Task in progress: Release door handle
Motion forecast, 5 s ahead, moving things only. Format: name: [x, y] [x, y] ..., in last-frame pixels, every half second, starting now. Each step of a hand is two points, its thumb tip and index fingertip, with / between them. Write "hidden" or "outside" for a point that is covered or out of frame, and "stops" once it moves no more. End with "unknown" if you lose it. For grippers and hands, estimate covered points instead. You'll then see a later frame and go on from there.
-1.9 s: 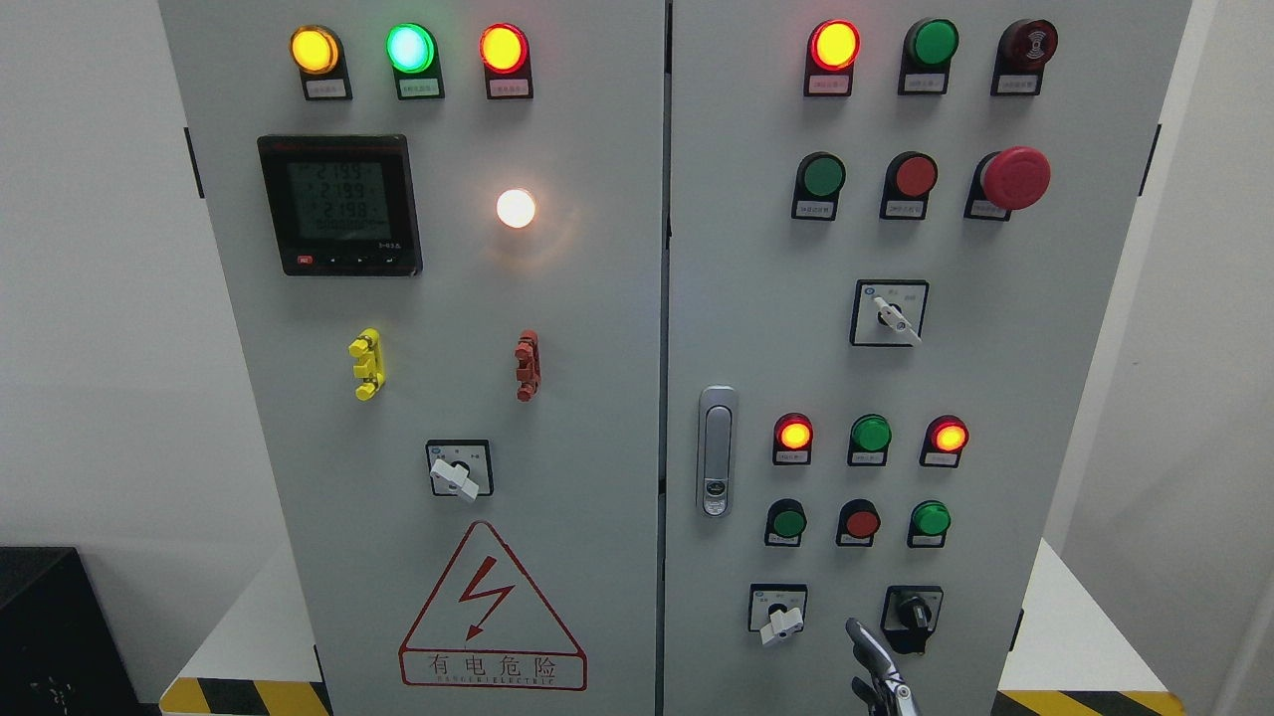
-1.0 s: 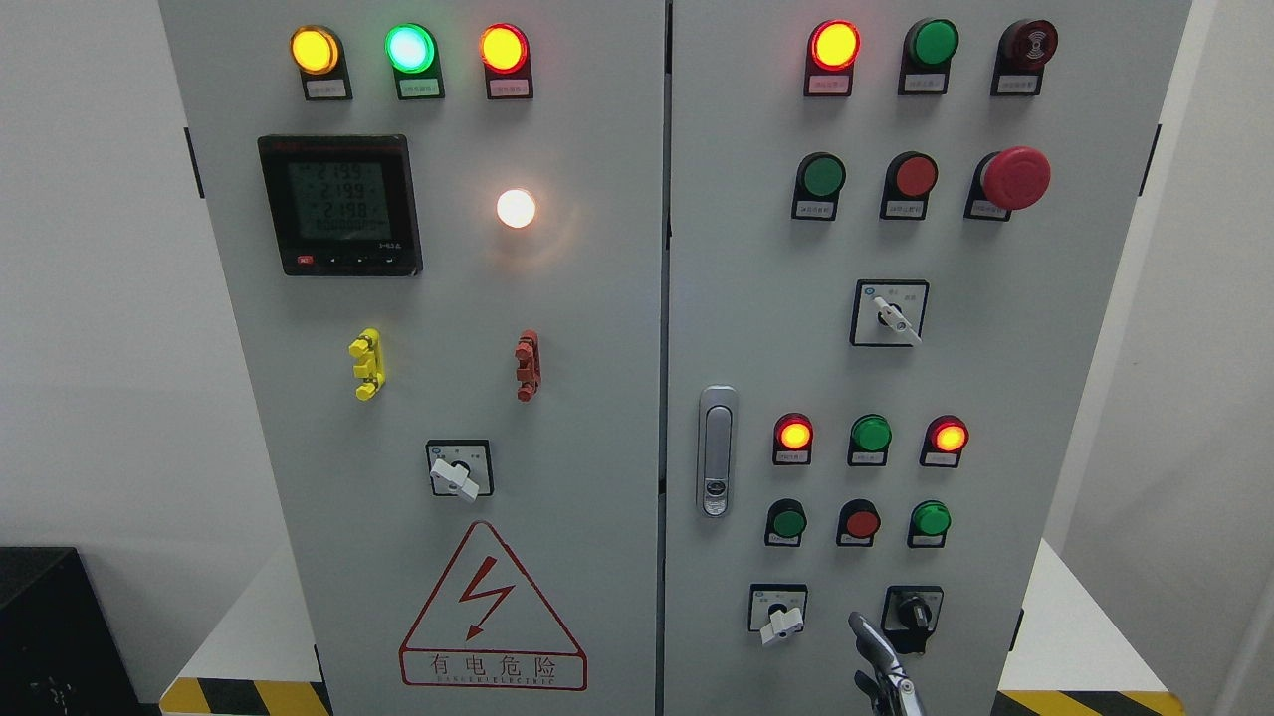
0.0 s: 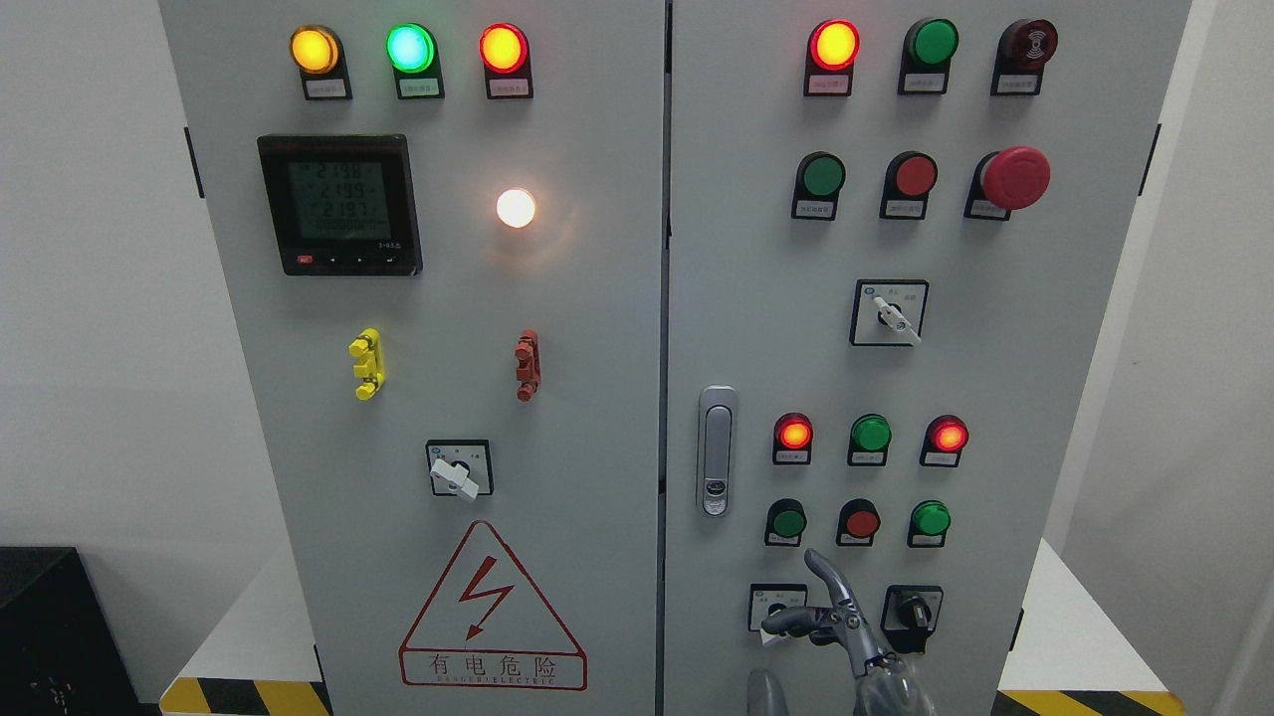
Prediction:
five-fingered robot hand: [760, 674]/[810, 555] [704, 661]/[759, 545] [668, 632]/[719, 517] [664, 603]/[713, 493] [672, 597]/[715, 489] stops

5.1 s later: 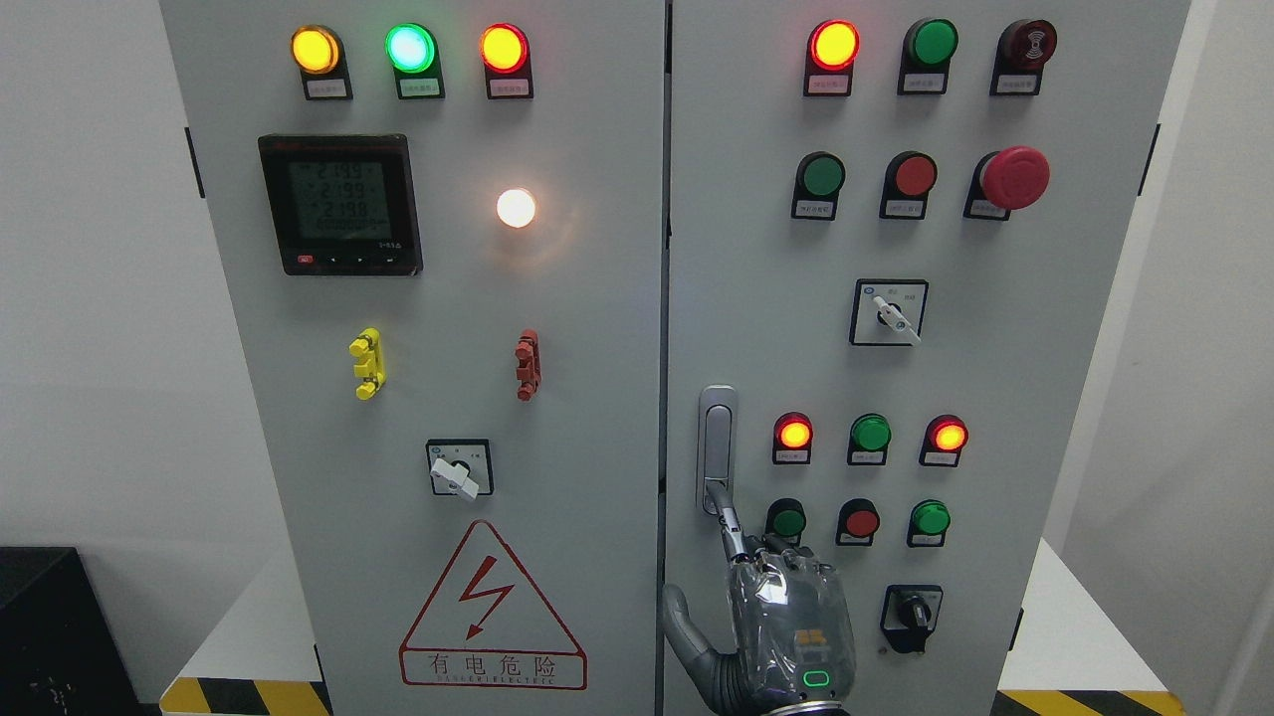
robot's right hand: [702, 592] [702, 594] [702, 599] [704, 605] [704, 608] [705, 612] [704, 619] [705, 620] [703, 621] [702, 617] [703, 607]

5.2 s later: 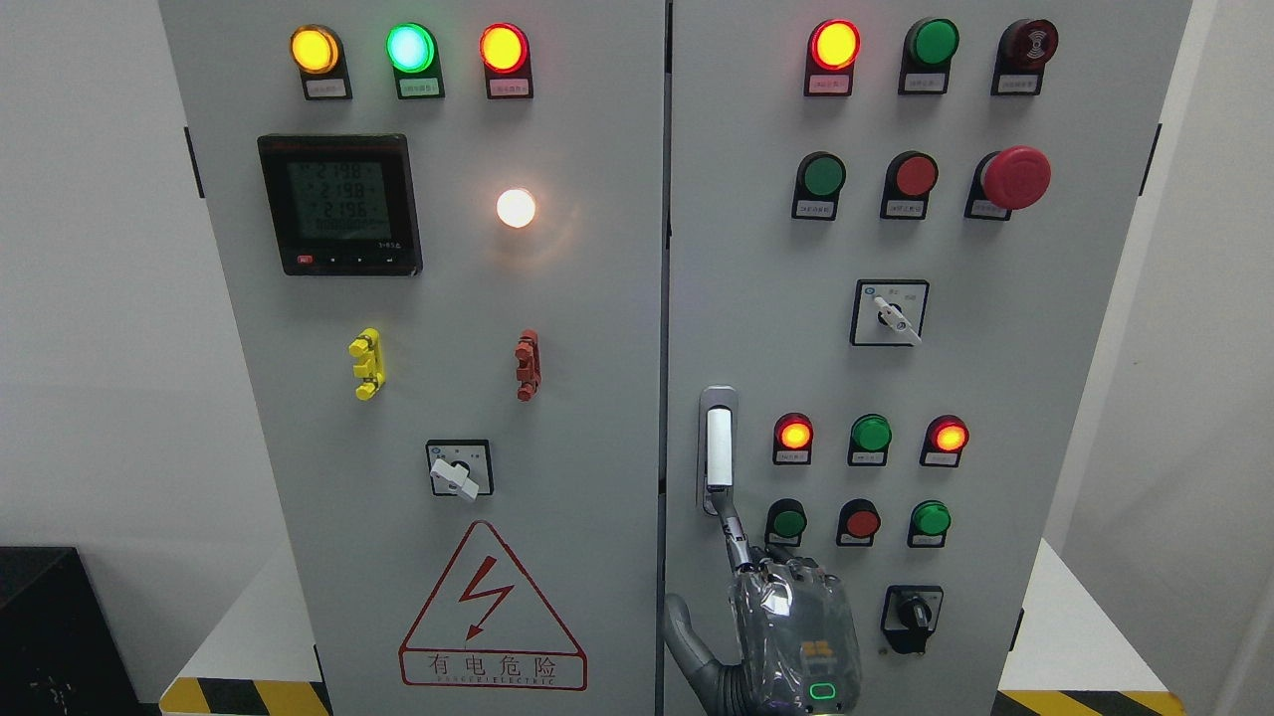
five-fingered robot hand: [671, 599]/[717, 493] [671, 601]/[718, 534] [671, 604]/[718, 574] [670, 602]/[731, 592] [678, 574]/[746, 575] [694, 542]/[760, 539] [706, 517]/[770, 515] [705, 498]/[768, 497] [699, 490]/[764, 490] stops

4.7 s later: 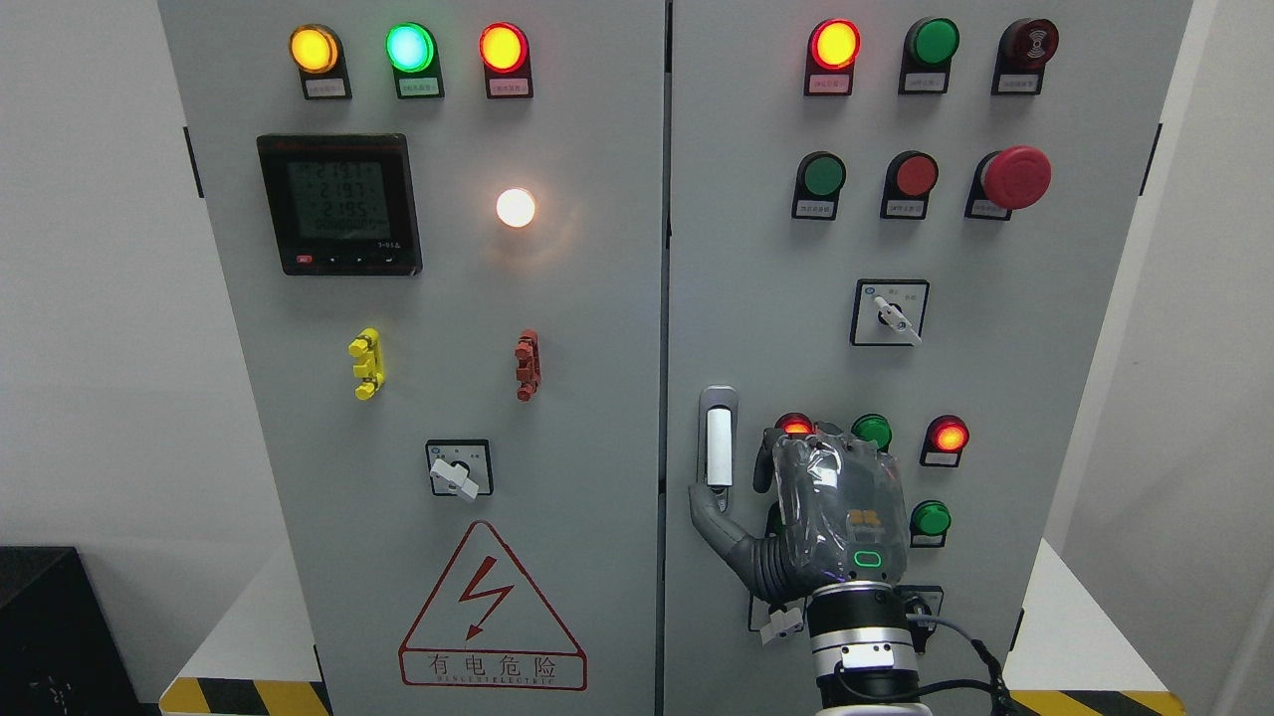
five-fingered robot hand: [697, 485]/[760, 487] [697, 482]/[759, 484] [701, 478]/[762, 481] [705, 475]/[765, 479] [709, 473]/[767, 479] [713, 470]/[769, 479] [719, 470]/[773, 480] [726, 471]/[777, 482] [732, 469]/[783, 482] [739, 467]/[789, 481] [746, 467]/[794, 479]

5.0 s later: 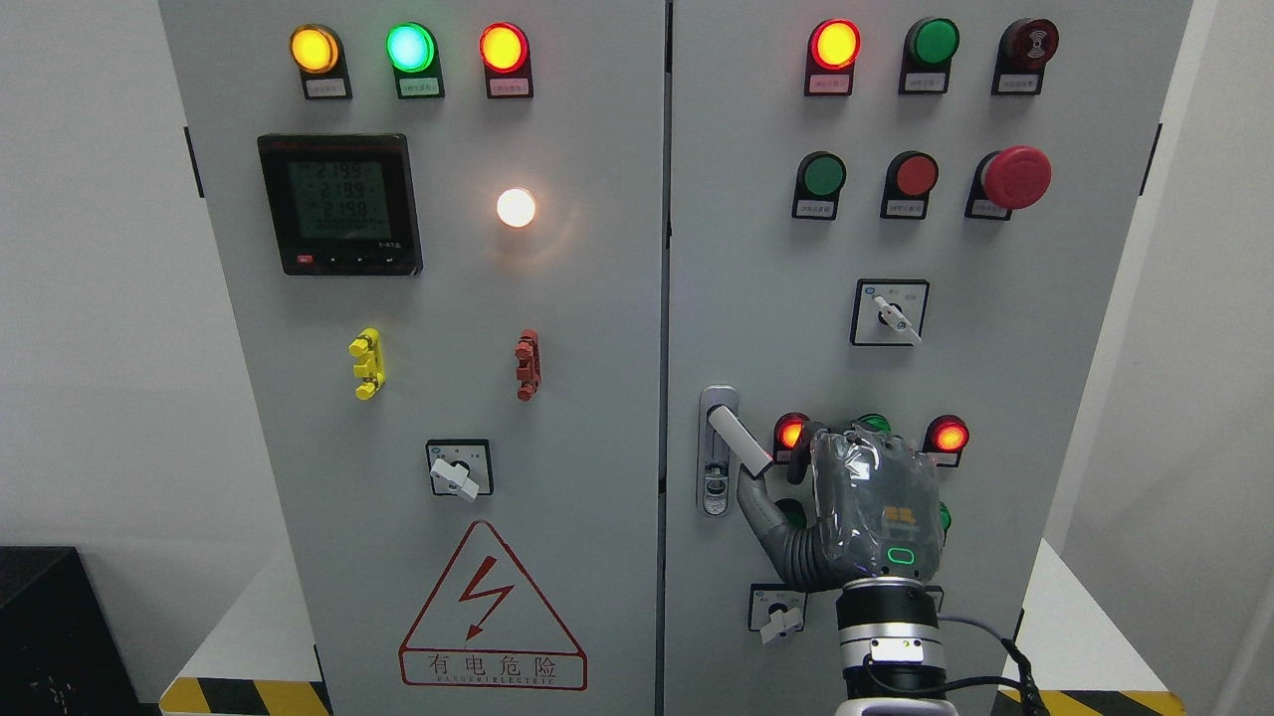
five-fingered robot hand: [746, 467]/[794, 479] [752, 465]/[798, 475] [756, 462]/[800, 472] [759, 460]/[804, 469] [763, 457]/[807, 463] [764, 453]/[808, 459] [766, 450]/[808, 454] [766, 448]/[810, 452] [763, 454]/[807, 463] [768, 470]/[810, 483] [781, 488]/[826, 487]

